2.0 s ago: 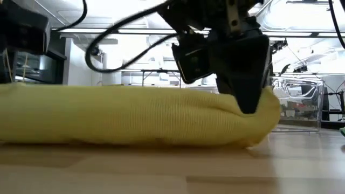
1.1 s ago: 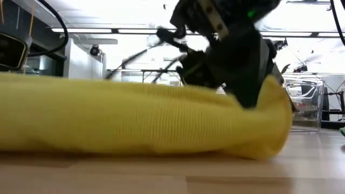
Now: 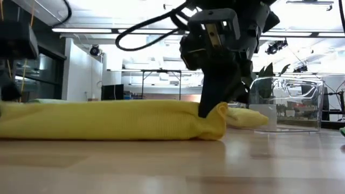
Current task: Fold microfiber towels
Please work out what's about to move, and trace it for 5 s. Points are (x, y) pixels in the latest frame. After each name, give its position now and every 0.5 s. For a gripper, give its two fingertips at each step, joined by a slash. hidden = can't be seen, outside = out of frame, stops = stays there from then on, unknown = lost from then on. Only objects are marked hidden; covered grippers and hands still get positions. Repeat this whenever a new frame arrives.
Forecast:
yellow microfiber towel: (112, 121) (126, 107) (139, 97) (139, 100) (130, 123) (123, 127) (117, 131) (116, 132) (116, 132) (119, 132) (133, 130)
robot's left gripper: outside (29, 72)/(29, 72) (61, 74)/(61, 74) (63, 84)/(63, 84) (9, 126)/(5, 127) outside outside outside outside outside (9, 129)/(9, 129)
robot's right gripper: (203, 117)/(203, 117) (213, 106)/(213, 106) (209, 88)/(209, 88) (213, 100)/(213, 100) (227, 125)/(227, 124) (266, 117)/(246, 114) (278, 103)/(260, 112) (231, 94)/(238, 113) (222, 99)/(237, 119) (213, 126)/(236, 146) (208, 122)/(230, 143)

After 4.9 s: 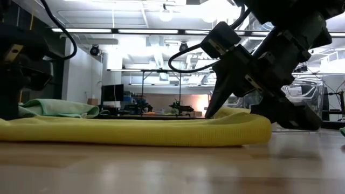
yellow microfiber towel: (132, 131) (135, 125) (142, 117) (159, 113) (172, 115) (172, 117) (171, 116) (171, 119) (170, 121) stops
robot's left gripper: (9, 130)/(9, 130) (12, 128)/(12, 128) (54, 120)/(54, 120) (90, 123)/(90, 123) (128, 115)/(128, 115) (131, 114)/(131, 114) (133, 112)/(133, 112) (128, 107)/(128, 107) (148, 62)/(148, 62) (179, 100)/(179, 100) (157, 90)/(157, 90)
robot's right gripper: (206, 121)/(229, 143) (225, 104)/(227, 106) (211, 82)/(211, 82) (192, 67)/(192, 67) (189, 84)/(189, 84) (173, 93)/(173, 94) (134, 47)/(148, 72) (159, 48)/(172, 72) (199, 99)/(203, 103) (197, 102)/(197, 102) (205, 134)/(205, 134)

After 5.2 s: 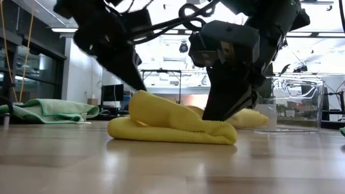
yellow microfiber towel: (168, 122) (168, 123) (168, 123) (169, 125) (162, 125) (154, 125) (156, 125) (169, 107) (189, 76) (208, 44) (252, 34)
robot's left gripper: (146, 84)/(146, 84) (170, 41)/(170, 41) (157, 56)/(157, 56) (148, 92)/(148, 92) (115, 127)/(115, 127) (112, 85)/(112, 85) (125, 119)/(125, 119) (128, 135)/(128, 135) (130, 128)/(130, 128) (131, 9)/(131, 9) outside
robot's right gripper: (202, 129)/(202, 129) (209, 78)/(209, 78) (229, 95)/(236, 105) (217, 106)/(241, 127) (203, 120)/(229, 142) (202, 119)/(228, 142) (190, 115)/(214, 138) (175, 105)/(195, 131) (183, 91)/(184, 92) (220, 23)/(220, 23) (260, 15)/(260, 15)

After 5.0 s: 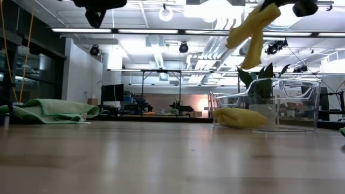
yellow microfiber towel: (252, 34) (270, 47) (268, 63) (255, 82) (278, 87) (241, 86) (239, 78) (237, 79) (237, 95) (235, 102) (233, 107)
clear plastic bin: (266, 105) (266, 105) (266, 105) (266, 105) (266, 105) (255, 105) (250, 104) (247, 104) stops
folded yellow microfiber towel: (239, 117) (239, 117) (239, 117) (239, 117) (239, 117) (231, 117) (228, 118) stops
robot's left gripper: outside outside outside outside outside (123, 4)/(123, 4) (123, 4)/(123, 4) (125, 6)/(125, 6) (126, 7)/(126, 7) stops
robot's right gripper: (260, 15)/(260, 15) (278, 27)/(278, 27) (263, 38)/(263, 38) (261, 63)/(261, 63) (283, 64)/(283, 64) (243, 60)/(243, 60) (255, 56)/(255, 56) (250, 50)/(250, 50) (242, 79)/(242, 79) (231, 96)/(231, 96) (230, 106)/(230, 106)

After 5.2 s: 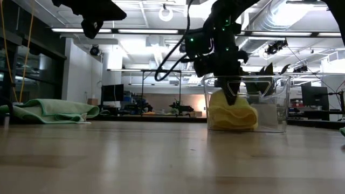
yellow microfiber towel: (232, 109) (228, 109) (223, 109) (219, 109) (220, 110) (221, 108) (221, 107) stops
clear plastic bin: (247, 104) (243, 104) (239, 104) (234, 104) stops
folded yellow microfiber towel: (227, 121) (225, 121) (221, 121) stops
robot's left gripper: (126, 9)/(126, 9) (126, 9)/(126, 9) (126, 10)/(126, 10) (126, 10)/(126, 10) (126, 10)/(126, 10) (125, 13)/(125, 13) (125, 13)/(125, 13) (125, 13)/(125, 13) (125, 13)/(125, 13) (123, 12)/(123, 12) outside
robot's right gripper: (232, 106)/(232, 106) (227, 108)/(227, 108) (224, 105)/(224, 106) (221, 105)/(221, 106) (224, 107)/(225, 107) (221, 90)/(223, 89) (226, 102)/(227, 102) (225, 105)/(225, 105) (225, 108)/(225, 108) (214, 70)/(214, 70) (190, 6)/(190, 6)

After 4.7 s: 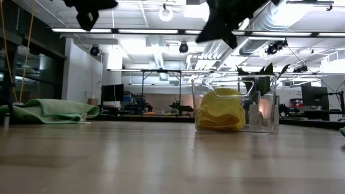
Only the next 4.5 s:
robot's left gripper: outside outside outside outside outside outside outside outside outside (76, 53)/(76, 53)
robot's right gripper: (196, 42)/(196, 42) outside outside (192, 11)/(192, 11) (194, 18)/(194, 18) (194, 20)/(194, 20) (195, 21)/(195, 21) (195, 22)/(195, 22) stops

